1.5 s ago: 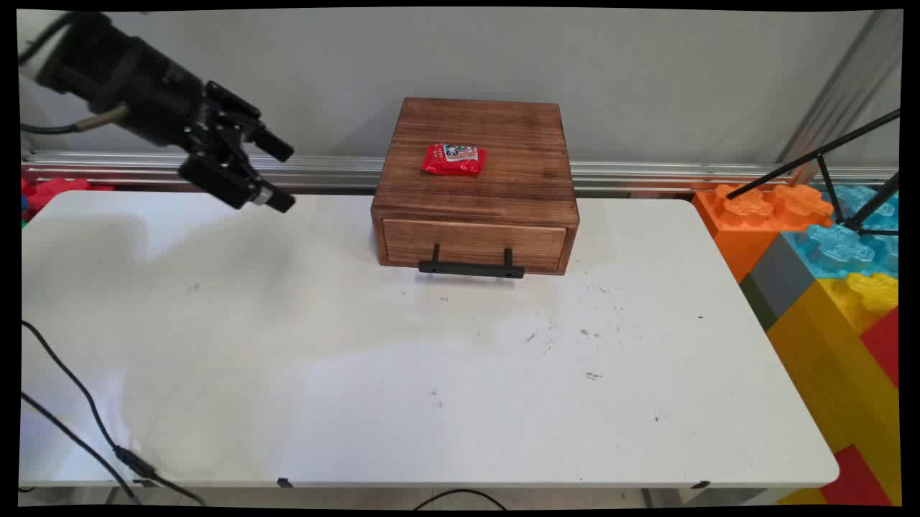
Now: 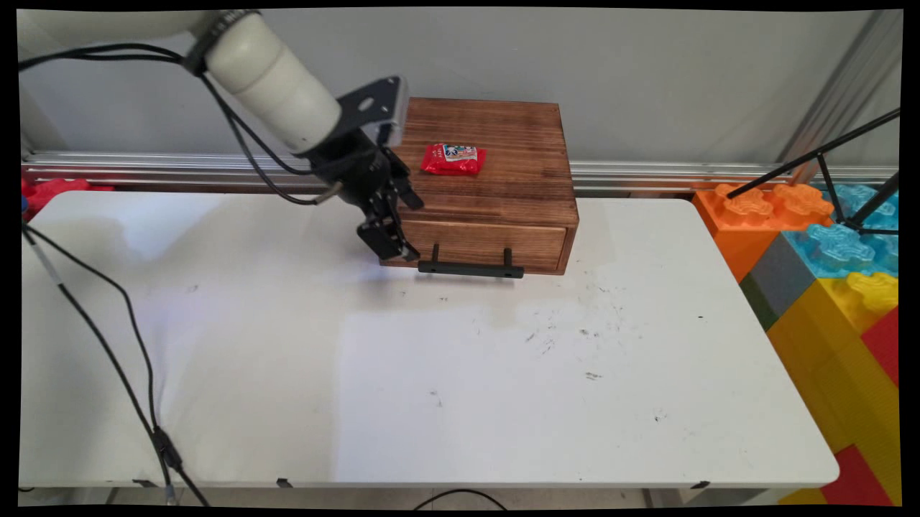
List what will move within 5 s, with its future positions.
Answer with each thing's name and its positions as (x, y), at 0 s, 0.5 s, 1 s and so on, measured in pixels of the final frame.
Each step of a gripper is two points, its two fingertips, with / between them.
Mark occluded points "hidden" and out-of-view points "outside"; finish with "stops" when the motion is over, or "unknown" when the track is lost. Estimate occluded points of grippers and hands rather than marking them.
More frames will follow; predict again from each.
wooden drawer with black handle: (476, 195) (476, 195) (476, 195) (476, 195) (476, 195) (476, 198) (476, 206) (476, 216) (475, 230) (474, 243) (474, 257)
blue snack box: hidden hidden hidden hidden hidden hidden hidden hidden (479, 229) (478, 244) (477, 259)
black robot gripper: (418, 205)/(414, 257) (442, 233)/(433, 281) (459, 252)/(448, 298) (468, 262)/(458, 308) (472, 267)/(466, 316) (474, 272)/(470, 323) (474, 283)/(471, 334) (474, 297)/(473, 351) (475, 315)/(475, 373) (473, 335)/(475, 396) (469, 355)/(469, 419)

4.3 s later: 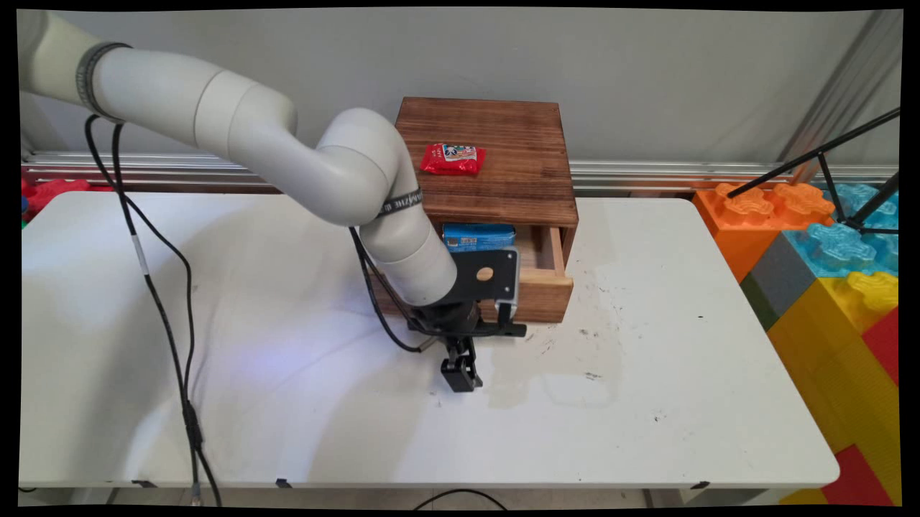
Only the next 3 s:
wooden drawer with black handle: (474, 237) (474, 250) (474, 265) (473, 280) (473, 294) (472, 308) (471, 317)
blue snack box: (479, 237) (477, 252) (476, 266) (475, 281) (474, 296) (474, 309) (473, 318)
orange and green snack packet: hidden (470, 225) (469, 238) (468, 251) (467, 264) (466, 275) (466, 283)
black robot gripper: (474, 326)/(476, 385) (472, 345)/(473, 408) (465, 366)/(464, 433) (457, 388)/(455, 459) (450, 409)/(446, 484) (439, 430)/(433, 510) (433, 445)/(427, 516)

